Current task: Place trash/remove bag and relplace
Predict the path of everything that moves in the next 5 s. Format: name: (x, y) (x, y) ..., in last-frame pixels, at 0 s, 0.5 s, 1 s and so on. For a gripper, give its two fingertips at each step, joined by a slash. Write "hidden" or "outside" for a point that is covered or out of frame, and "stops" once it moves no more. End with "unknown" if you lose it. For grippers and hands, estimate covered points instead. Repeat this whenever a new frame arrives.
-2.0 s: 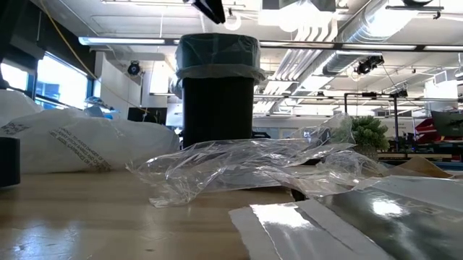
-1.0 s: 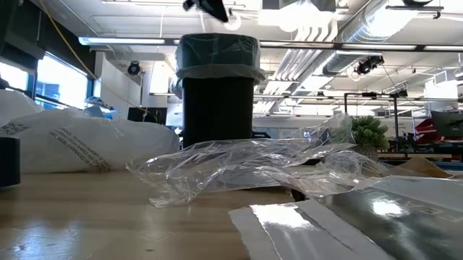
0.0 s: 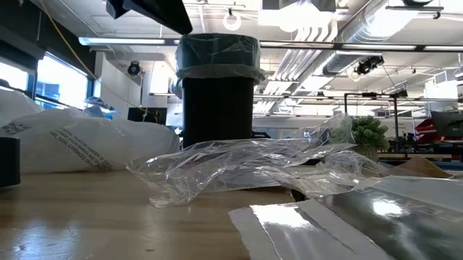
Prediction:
crumpled brown paper: hidden hidden hidden (446, 126) hidden (196, 16) (218, 26) hidden hidden hidden hidden
robot's left gripper: (191, 33)/(191, 33) (192, 41)/(192, 41) (195, 39)/(195, 39) outside outside outside outside outside outside outside outside
robot's right gripper: outside outside outside outside outside outside (211, 16)/(216, 21) (236, 40)/(239, 40) (223, 44)/(228, 46) (234, 31)/(242, 34) (228, 46)/(231, 49)

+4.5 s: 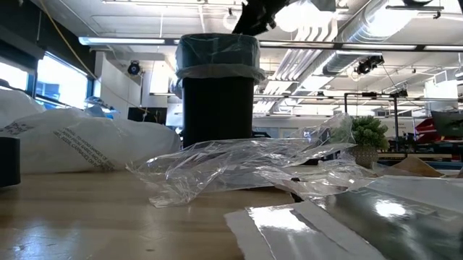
large clear plastic bag: (255, 165) (255, 165) (255, 165) (255, 165) (255, 165) (255, 165) (255, 165) (255, 165) (244, 128) (272, 137) (283, 95)
robot's right gripper: (234, 31)/(242, 34) (228, 46)/(231, 49) (221, 49)/(224, 51) outside outside outside/(431, 55) (438, 39)/(366, 73) (364, 101)/(314, 95) (328, 180)/(288, 165) (316, 181)/(315, 181) (305, 45)/(304, 45)

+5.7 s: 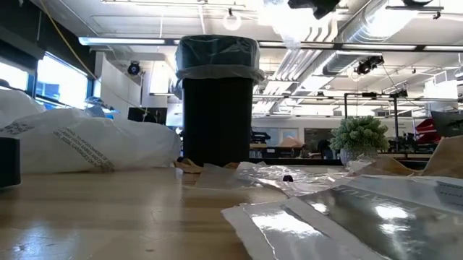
large clear plastic bag: (291, 14) (231, 16) (304, 30) (318, 17) (286, 4) hidden (235, 26) hidden hidden hidden hidden
robot's left gripper: outside outside (299, 6)/outside outside outside outside (231, 18)/(231, 18) (211, 57)/(214, 55) (218, 38)/(224, 34) (229, 59)/(230, 59) (216, 79)/(216, 79)
robot's right gripper: (293, 4)/(293, 4) outside outside outside outside outside/(330, 1) (355, 7)/(342, 23) outside/(353, 9) outside/(350, 9) outside/(345, 9) outside/(345, 9)

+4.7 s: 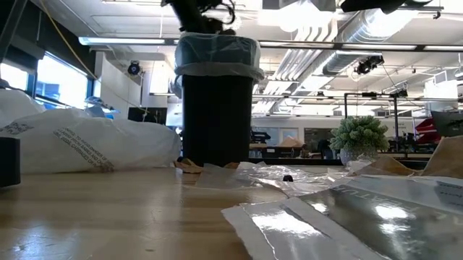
shiny plastic wrapper: (250, 176) (250, 176) (250, 176) (251, 176) (257, 174) (262, 172) (261, 174) (260, 174) (267, 170) (281, 163) (283, 154)
small black cap: (288, 178) (288, 178) (288, 178) (288, 178) (288, 178) (288, 178) (288, 178) (288, 178) (288, 178) (316, 178) (288, 177)
robot's left gripper: (217, 75)/(217, 75) (223, 61)/(223, 61) outside (248, 45)/(252, 34) (245, 166)/(261, 160) (242, 185)/(258, 182) (272, 95)/(273, 94) (226, 160)/(226, 160) (240, 183)/(240, 183) (247, 190)/(247, 190) (243, 193)/(243, 193)
robot's right gripper: outside/(345, 9) outside/(345, 9) outside/(373, 2) outside outside outside outside/(360, 9) (312, 101)/(313, 112) (289, 163)/(288, 177) (277, 142)/(279, 160) (284, 162)/(286, 176)

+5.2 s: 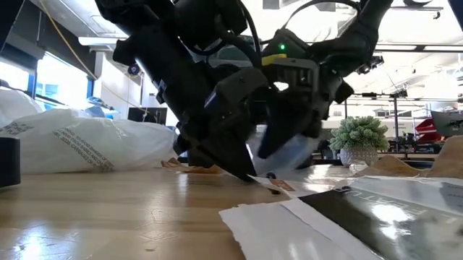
shiny plastic wrapper: (282, 150) (264, 138) (262, 71) hidden hidden hidden hidden hidden hidden hidden hidden
small black cap: (271, 177) hidden (306, 178) stops
robot's left gripper: (244, 189)/(244, 189) (243, 120)/(243, 120) outside outside outside outside outside outside (180, 18)/(182, 14) (194, 128)/(202, 126) (188, 187)/(197, 189)
robot's right gripper: (262, 163)/(265, 182) (259, 175)/(259, 176) (257, 0)/(257, 1) outside (230, 66)/(230, 66) (227, 36)/(234, 44) (217, 51)/(218, 52) (221, 74)/(221, 75) outside outside outside

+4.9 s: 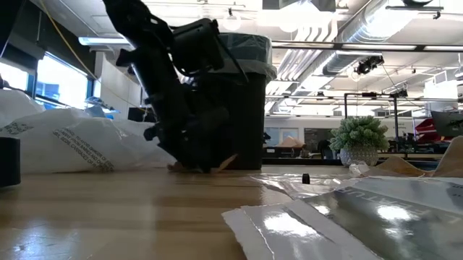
brown paper scrap: (203, 165) (203, 142) hidden hidden hidden hidden hidden hidden hidden hidden hidden
small clear plastic film: (357, 168) (357, 168) (357, 168) (357, 168) (357, 168) (357, 168) (355, 168) (351, 168) (345, 148) (310, 69) hidden
robot's left gripper: (188, 182)/(198, 184) (203, 141)/(203, 141) outside (229, 42)/(229, 42) (225, 54)/(232, 51) outside outside outside outside outside outside
robot's right gripper: outside outside outside outside outside (361, 59)/(357, 60) (377, 156)/(358, 152) (368, 188)/(362, 183) (348, 160)/(348, 160) outside (238, 14)/(238, 14)

